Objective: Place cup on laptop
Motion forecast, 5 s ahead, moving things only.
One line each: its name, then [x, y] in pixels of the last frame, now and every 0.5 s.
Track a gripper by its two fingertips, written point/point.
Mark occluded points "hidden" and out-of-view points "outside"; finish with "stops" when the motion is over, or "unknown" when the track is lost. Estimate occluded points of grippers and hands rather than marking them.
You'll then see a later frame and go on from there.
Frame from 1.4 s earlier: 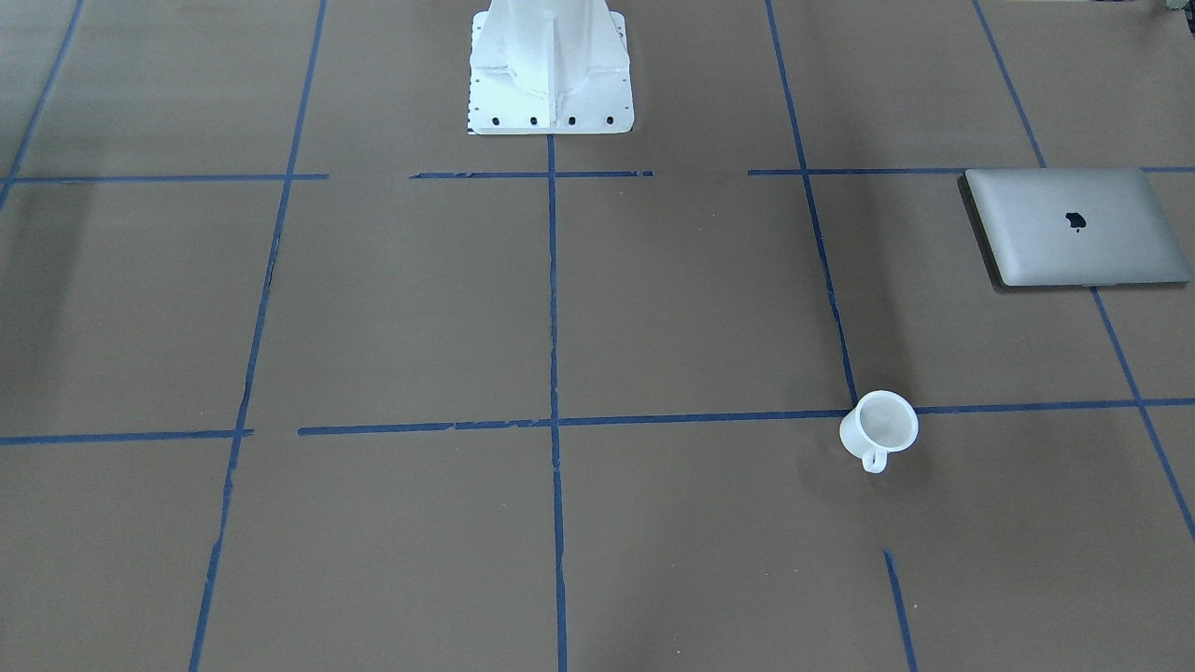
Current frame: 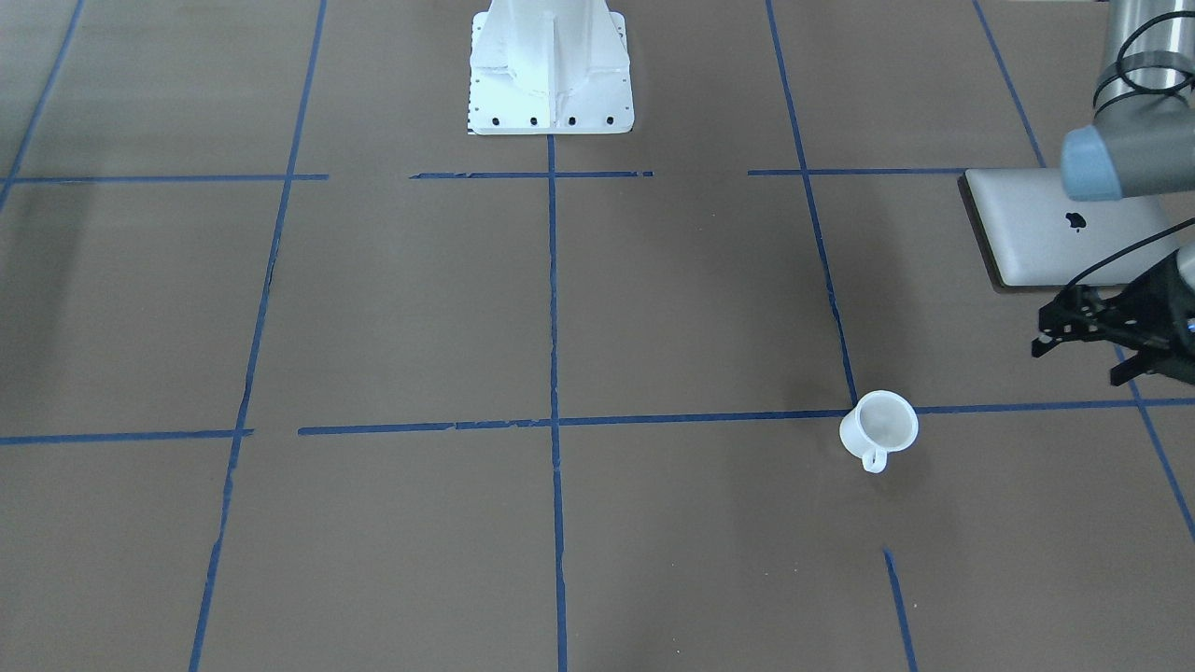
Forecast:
white cup with handle: [879, 429] [879, 429] [879, 429] [879, 429] [882, 426] [885, 423] [962, 369] [1053, 307] [1133, 249] [1132, 223] [1129, 204]
robot's left gripper: [1114, 376]/[1042, 349] [1011, 467]/[935, 445] [929, 493]/[854, 478] [899, 483]/[830, 469] [898, 473]/[834, 461] [871, 467]/[856, 464] [933, 479]/[920, 477] [1091, 417]/[1077, 416] [1117, 293]/[1106, 291] [1118, 244]/[1108, 242] [1121, 246]/[1111, 245]

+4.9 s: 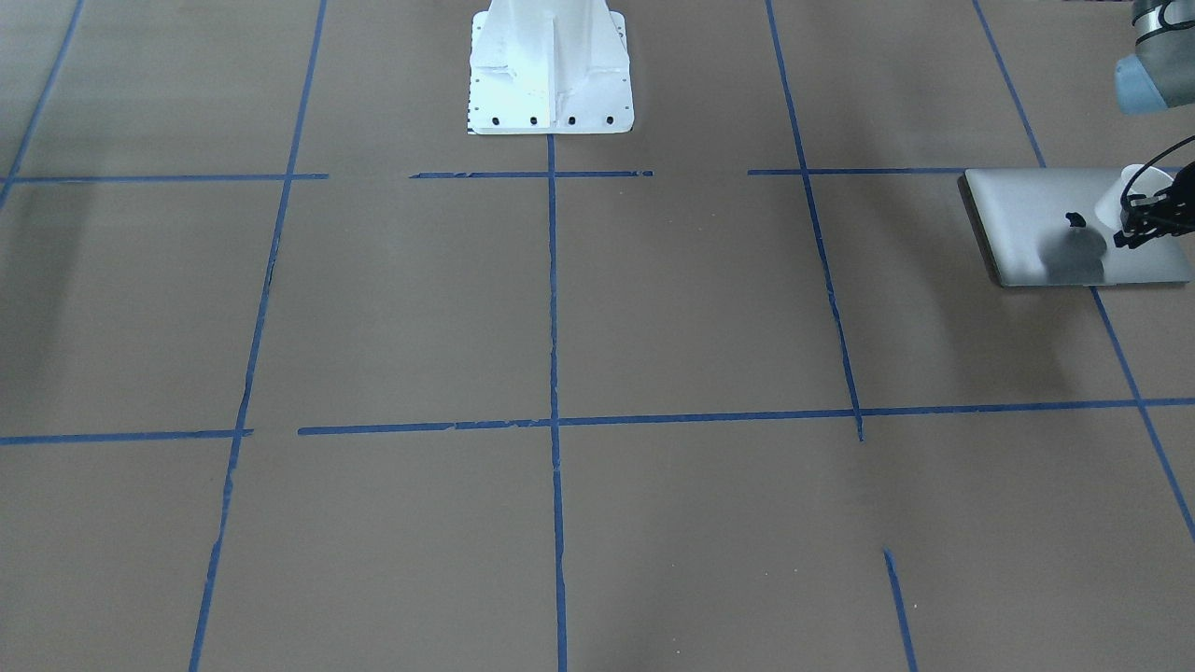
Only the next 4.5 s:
white cup with handle: [1132, 203] [1119, 205] [1106, 207] stops
robot's left gripper: [1121, 246]/[1111, 245] [1118, 246]/[1109, 245] [1102, 248]/[1092, 248] [1101, 247]/[1082, 245] [1122, 247]/[1069, 240] [1151, 238]/[1095, 225] outside outside outside outside

